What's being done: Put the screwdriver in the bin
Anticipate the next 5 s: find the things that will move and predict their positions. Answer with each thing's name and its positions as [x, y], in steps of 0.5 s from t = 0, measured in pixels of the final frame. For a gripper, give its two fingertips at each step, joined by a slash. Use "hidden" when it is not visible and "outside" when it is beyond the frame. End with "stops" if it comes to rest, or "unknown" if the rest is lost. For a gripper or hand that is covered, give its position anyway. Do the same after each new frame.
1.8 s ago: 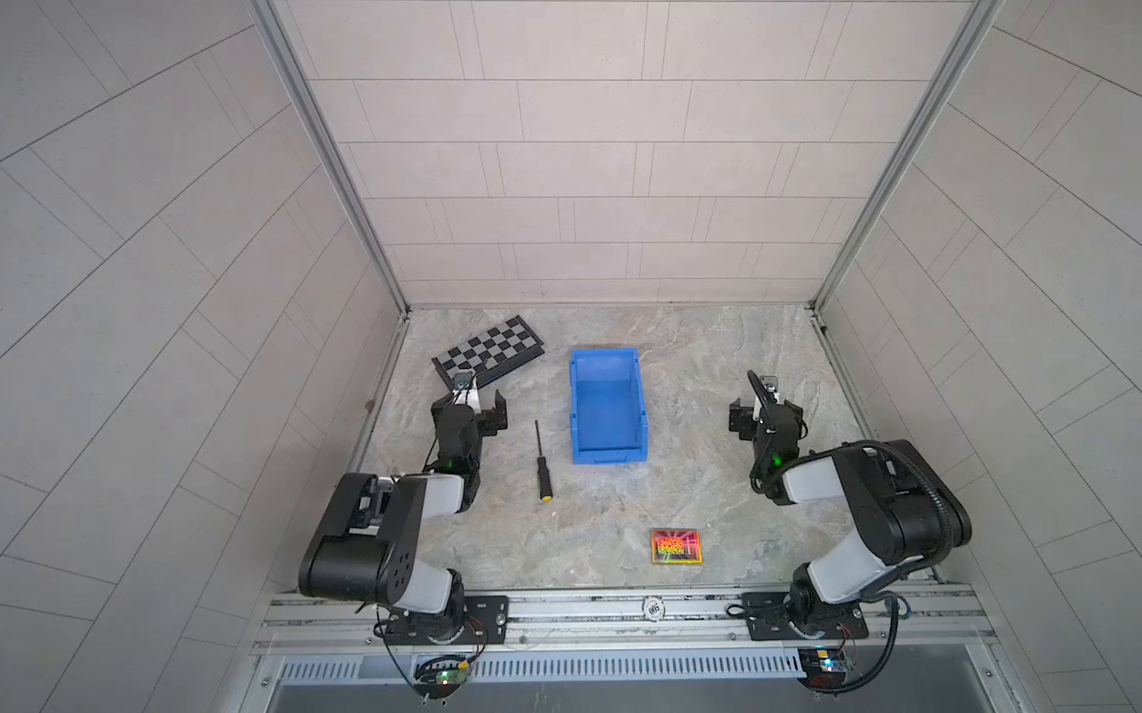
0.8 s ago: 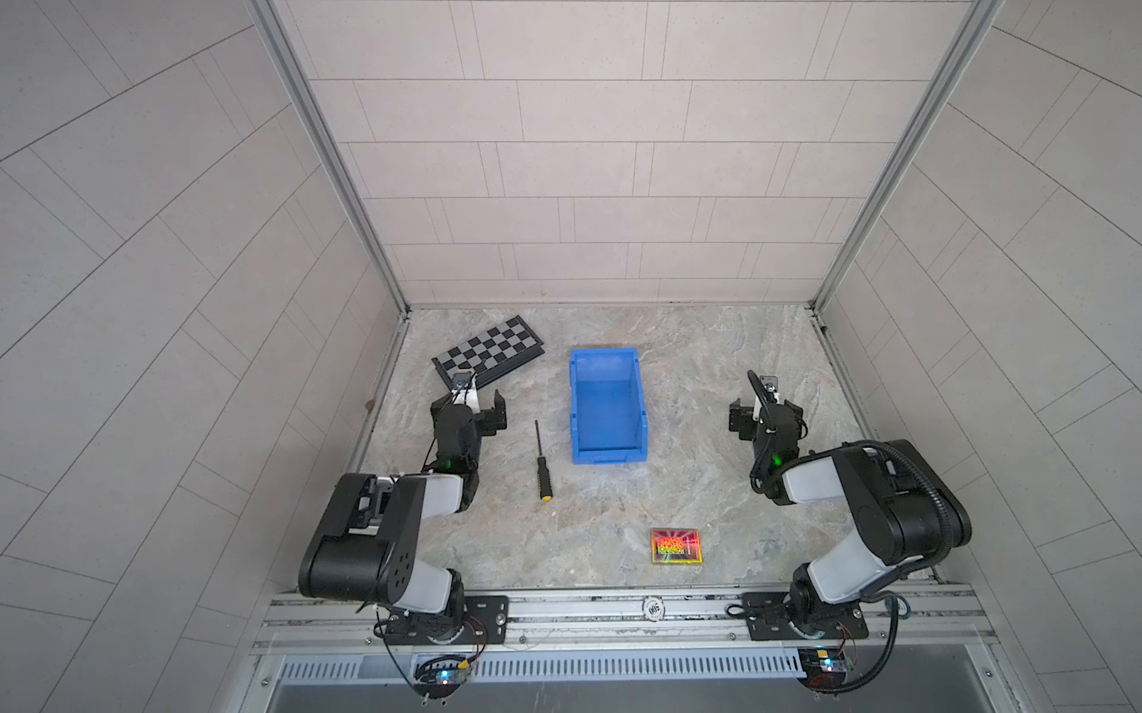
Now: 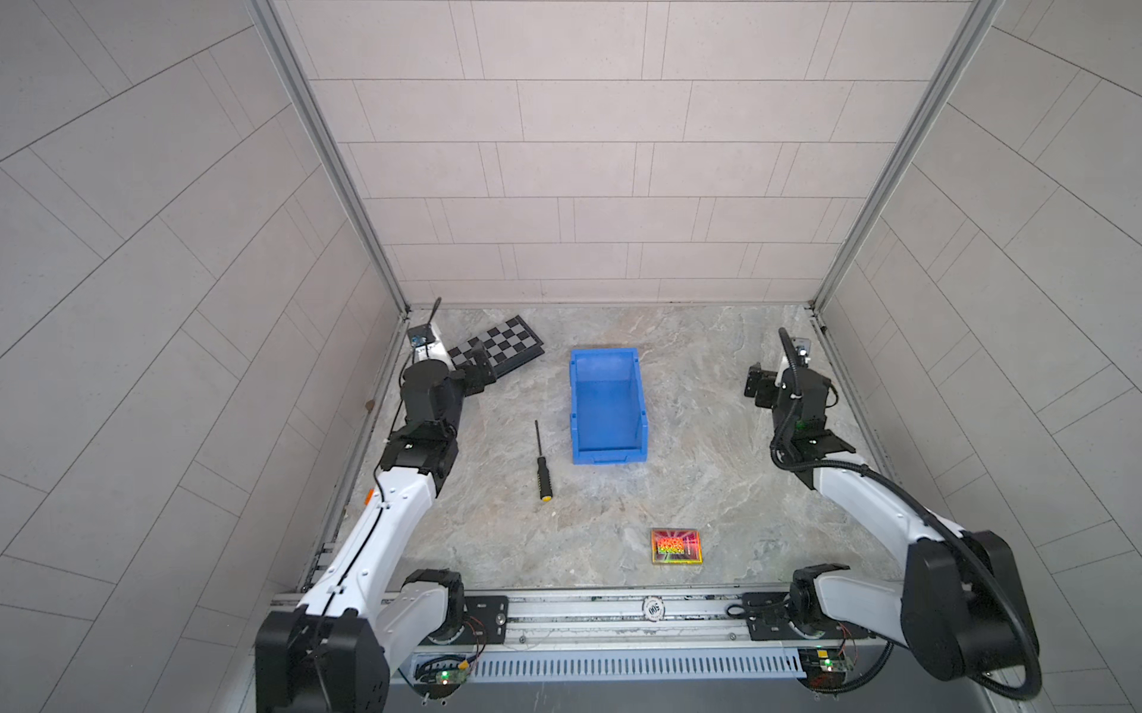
black and yellow screwdriver: [542, 465] [542, 465] [542, 465] [542, 465] [542, 465] [544, 465] [544, 465] [545, 453] [546, 438] hidden hidden
left gripper: [425, 356]/[484, 351] [480, 404]/[532, 420] [506, 445]/[554, 457] [521, 471]/[564, 477] [526, 475]/[563, 478] [537, 476]/[553, 476] [539, 476]/[551, 476] [539, 464]/[551, 464] [537, 439]/[550, 439] [549, 413]/[562, 415] [581, 402]/[594, 405]
right gripper: [755, 364]/[810, 371] [758, 375]/[815, 383] [750, 387]/[808, 393] [745, 396]/[804, 401] [748, 399]/[807, 403] [751, 402]/[810, 404] [755, 403]/[813, 406] [758, 404]/[817, 406] stops

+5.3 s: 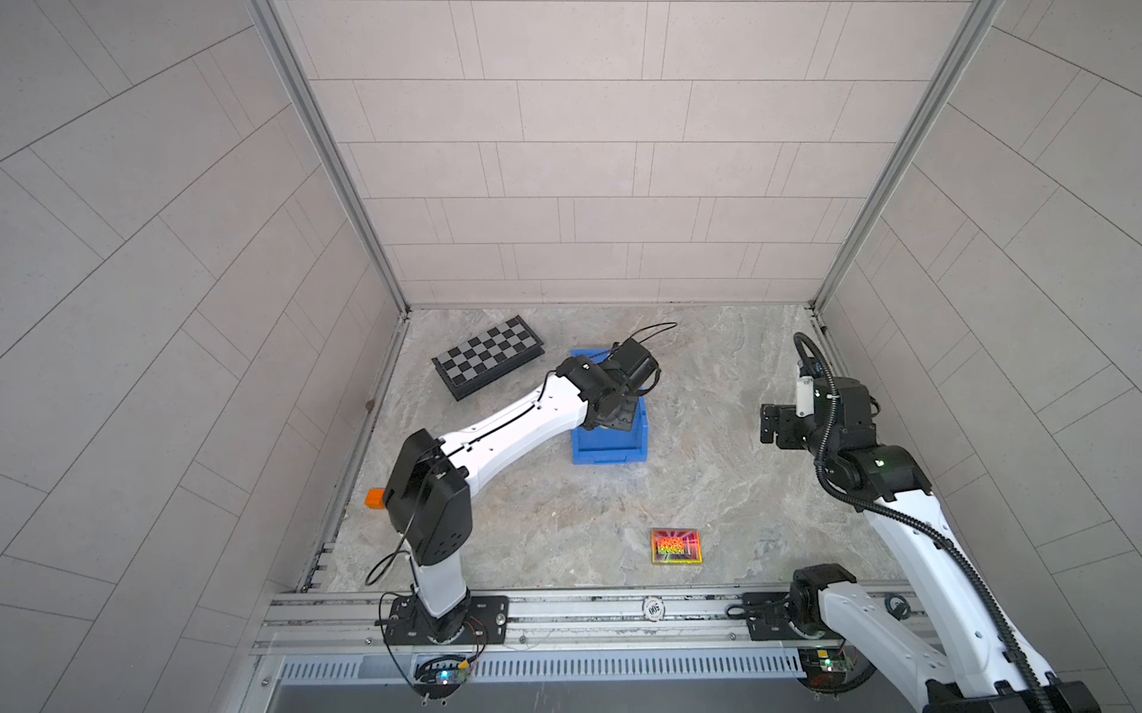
black and yellow screwdriver: [607, 392] [610, 403] [610, 406] [609, 406] [608, 408] [605, 416] stops
left gripper: [600, 403]/[612, 406] [601, 414]/[614, 417] [601, 416]/[614, 420] [601, 417]/[613, 421] [599, 419]/[611, 422] [595, 426]/[609, 430] [591, 419]/[618, 427] [590, 385]/[626, 396] [540, 358]/[591, 364] [468, 360]/[530, 358] [431, 398]/[488, 390]
right gripper: [764, 405]/[823, 406] [764, 406]/[823, 408] [765, 406]/[824, 408] [765, 406]/[824, 408] [765, 406]/[824, 408] [765, 406]/[824, 408] [765, 406]/[824, 408] [765, 406]/[824, 408] [760, 406]/[820, 407] [747, 403]/[806, 403] [727, 391]/[785, 391]

